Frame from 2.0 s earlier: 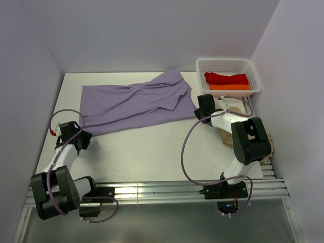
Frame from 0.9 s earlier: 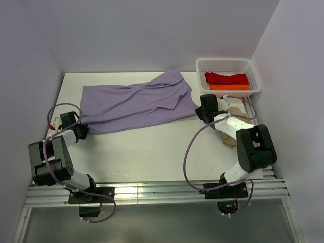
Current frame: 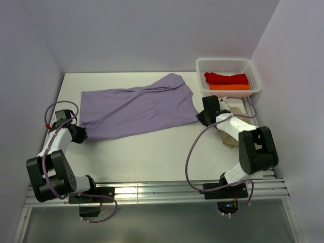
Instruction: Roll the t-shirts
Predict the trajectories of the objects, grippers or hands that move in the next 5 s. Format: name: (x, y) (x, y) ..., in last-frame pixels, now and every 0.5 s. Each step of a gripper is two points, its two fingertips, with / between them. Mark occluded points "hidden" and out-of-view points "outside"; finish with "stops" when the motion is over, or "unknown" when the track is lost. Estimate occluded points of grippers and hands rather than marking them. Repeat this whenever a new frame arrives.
purple t-shirt: (140, 108) (143, 113) (146, 117) (148, 120) (143, 104) (141, 101) (139, 98) (138, 96) (138, 103) (133, 80) (131, 64)
robot's left gripper: (86, 137)/(86, 137) (86, 140)/(86, 140) (87, 142)/(87, 142) (90, 147)/(90, 147) (76, 105)/(76, 105) (88, 142)/(88, 142) (75, 118)/(75, 118) (58, 90)/(58, 90) (45, 77)/(45, 77) (51, 76)/(51, 76) (41, 47)/(41, 47)
robot's right gripper: (200, 119)/(200, 119) (203, 124)/(203, 124) (209, 133)/(209, 133) (210, 138)/(210, 138) (201, 87)/(201, 87) (202, 123)/(202, 123) (204, 101)/(204, 101) (211, 74)/(211, 74) (225, 63)/(225, 63) (213, 44)/(213, 44) (203, 7)/(203, 7)

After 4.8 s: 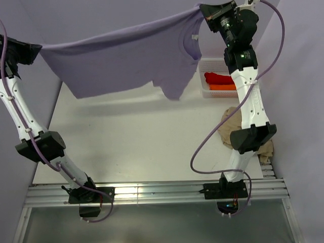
purple t-shirt: (129, 57) (136, 77) (145, 113) (145, 118) (146, 122) stops
robot's left gripper: (39, 46)/(39, 46) (67, 95)/(67, 95) (82, 134)/(82, 134) (85, 142)/(85, 142) (80, 156)/(84, 142) (68, 125)/(76, 109) (70, 102)/(77, 89) (81, 105)/(86, 97) (87, 105)/(90, 100) (89, 103)/(89, 103) (89, 103)/(89, 103)
robot's right gripper: (201, 6)/(201, 6) (196, 58)/(196, 58) (201, 110)/(201, 110) (209, 130)/(209, 130) (210, 131)/(214, 140) (211, 116)/(217, 123) (185, 75)/(197, 81) (174, 83)/(180, 84) (169, 80)/(177, 81) (168, 83)/(178, 85) (173, 88)/(183, 89)

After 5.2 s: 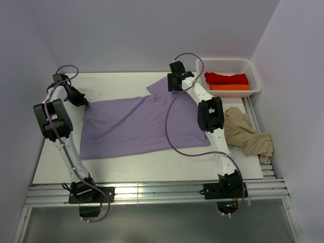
robot's left gripper: (89, 103)/(89, 103) (89, 102)/(89, 102) (89, 102)/(89, 102) (87, 100)/(87, 100) (85, 98)/(85, 98) stops
robot's right gripper: (172, 91)/(182, 90) (174, 93)/(177, 93) (176, 93)/(176, 93) (176, 91)/(176, 91) (172, 90)/(178, 90) (173, 89)/(180, 90) (173, 91)/(177, 91) (175, 91)/(175, 91) (178, 85)/(178, 85) (178, 86)/(178, 86) (179, 88)/(179, 88)

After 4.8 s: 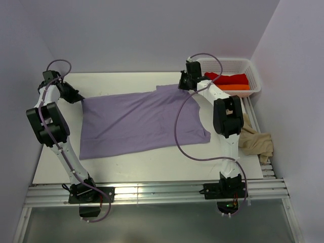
purple t-shirt: (145, 121) (145, 125) (144, 126) (144, 128) (144, 130) stops
robot's left gripper: (84, 98)/(84, 98) (83, 104)/(83, 104) (81, 105)/(81, 105) (82, 109)/(82, 109) (80, 114)/(80, 114) (82, 120)/(82, 120) (81, 129)/(83, 127) (74, 123)/(79, 116) (84, 116)/(89, 110) (93, 114)/(99, 108) (94, 114)/(99, 108)
robot's right gripper: (179, 87)/(179, 87) (178, 94)/(178, 94) (180, 95)/(180, 95) (182, 99)/(182, 99) (183, 103)/(183, 103) (186, 111)/(186, 111) (185, 121)/(189, 122) (180, 107)/(189, 108) (167, 105)/(175, 105) (158, 108)/(166, 107) (161, 109)/(164, 109)

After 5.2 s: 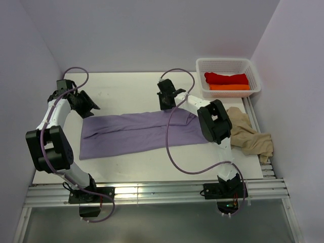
robot's left gripper: (94, 114)/(99, 108) (100, 112)/(106, 107) (123, 116)/(129, 112) (143, 120)/(149, 118) (154, 118)/(160, 116) (159, 117)/(166, 115) (157, 118)/(166, 115) (158, 118)/(167, 116) (170, 117)/(179, 116) (173, 114)/(181, 113) (173, 114)/(181, 113)
robot's right gripper: (163, 109)/(163, 109) (168, 111)/(168, 111) (169, 129)/(169, 129) (166, 137)/(177, 138) (173, 113)/(183, 115) (174, 106)/(182, 106) (175, 111)/(180, 111) (179, 115)/(180, 115) (181, 119)/(182, 119) (181, 119)/(181, 119) (189, 128)/(190, 128)

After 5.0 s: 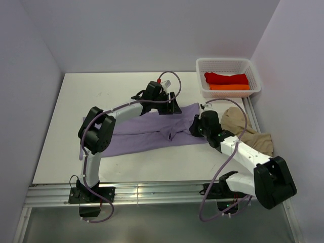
robot's left gripper: (173, 113)/(181, 112) (171, 115)/(179, 114) (165, 120)/(173, 119) (165, 120)/(173, 119) (163, 120)/(171, 119) (163, 120)/(171, 120) (167, 120)/(175, 120) (172, 125)/(180, 125) (167, 132)/(176, 133) (161, 138)/(166, 137) (162, 139)/(166, 139)
robot's right gripper: (190, 129)/(191, 129) (189, 130)/(197, 131) (183, 115)/(191, 117) (183, 118)/(190, 119) (187, 119)/(187, 119) (188, 125)/(188, 125) (190, 132)/(190, 132) (190, 137)/(195, 138) (190, 135)/(194, 136) (189, 133)/(192, 134) (187, 133)/(189, 134)

